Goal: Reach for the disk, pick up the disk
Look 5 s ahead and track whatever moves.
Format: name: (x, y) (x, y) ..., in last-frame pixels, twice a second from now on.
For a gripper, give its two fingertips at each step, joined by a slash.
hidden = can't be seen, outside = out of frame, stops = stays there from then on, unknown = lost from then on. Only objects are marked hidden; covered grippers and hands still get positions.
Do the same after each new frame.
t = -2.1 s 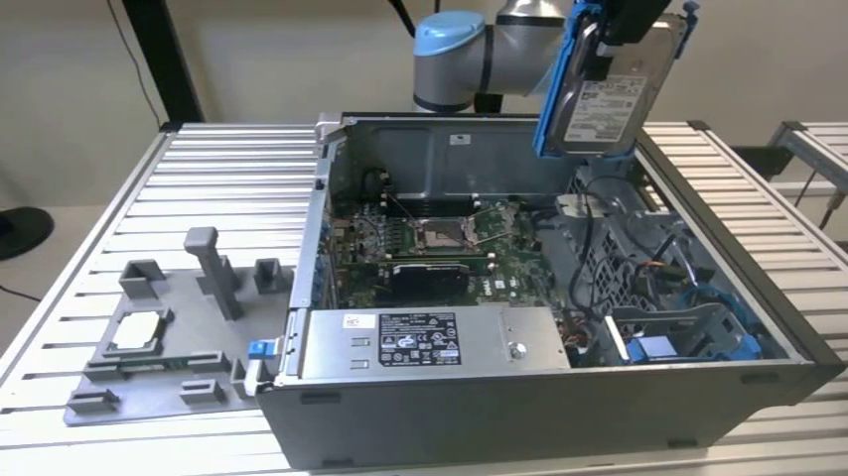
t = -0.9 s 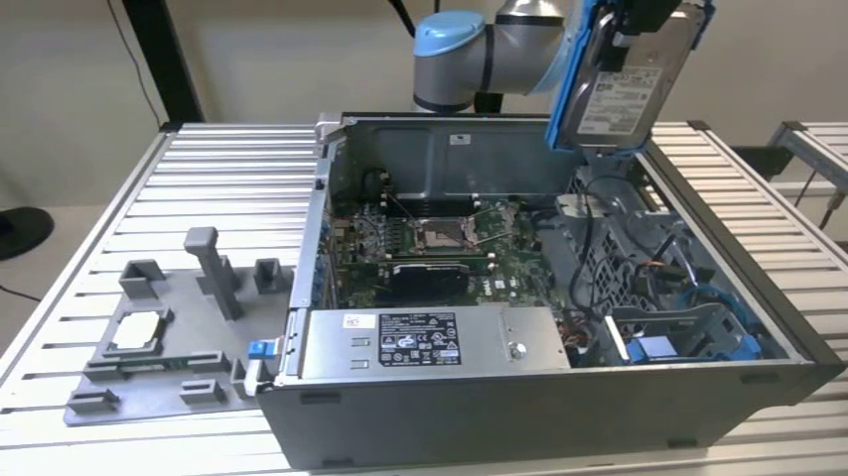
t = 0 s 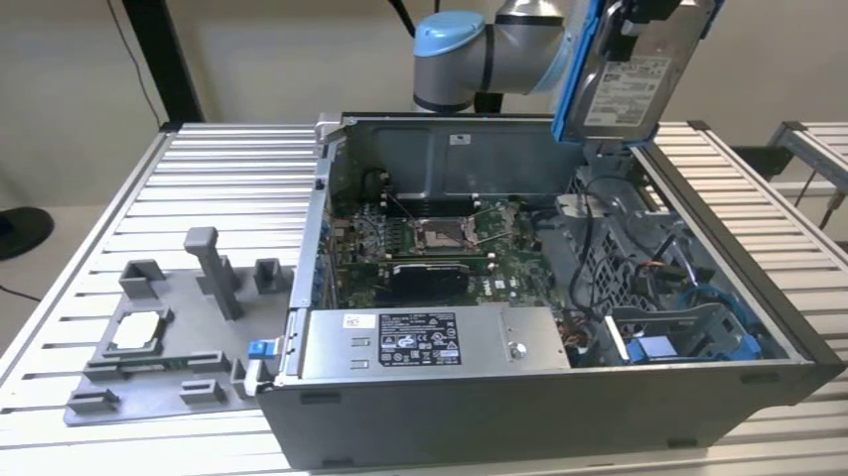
hard disk in blue caddy: (633, 61) (636, 61) (639, 62) (643, 63) (646, 66) (649, 69) (653, 72) (656, 77) (661, 81) (667, 86) (675, 94)
black robot gripper: (619, 59)/(616, 50) (621, 59)/(619, 50) (624, 60)/(622, 51) (628, 62)/(625, 53) (631, 65)/(628, 55) (634, 67)/(630, 58) (637, 71)/(633, 61) (641, 75)/(637, 66) (646, 80)/(642, 71) (651, 85)/(647, 76) (659, 92)/(655, 82)

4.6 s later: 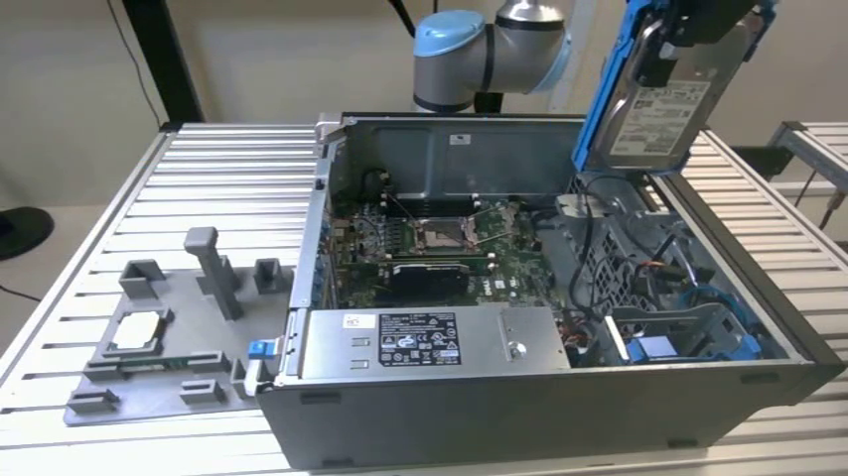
hard disk in blue caddy: (668, 87) (677, 96) (687, 104) (697, 114) (707, 123) (718, 133) (730, 143) (741, 153) (753, 163) (766, 172) (780, 182)
black robot gripper: (652, 86)/(648, 77) (661, 93)/(656, 83) (671, 102)/(665, 91) (681, 112)/(675, 100) (691, 122)/(685, 110) (703, 132)/(696, 120) (715, 143)/(707, 131) (727, 154)/(718, 141) (740, 165)/(731, 151) (756, 175)/(746, 161) (773, 185)/(761, 171)

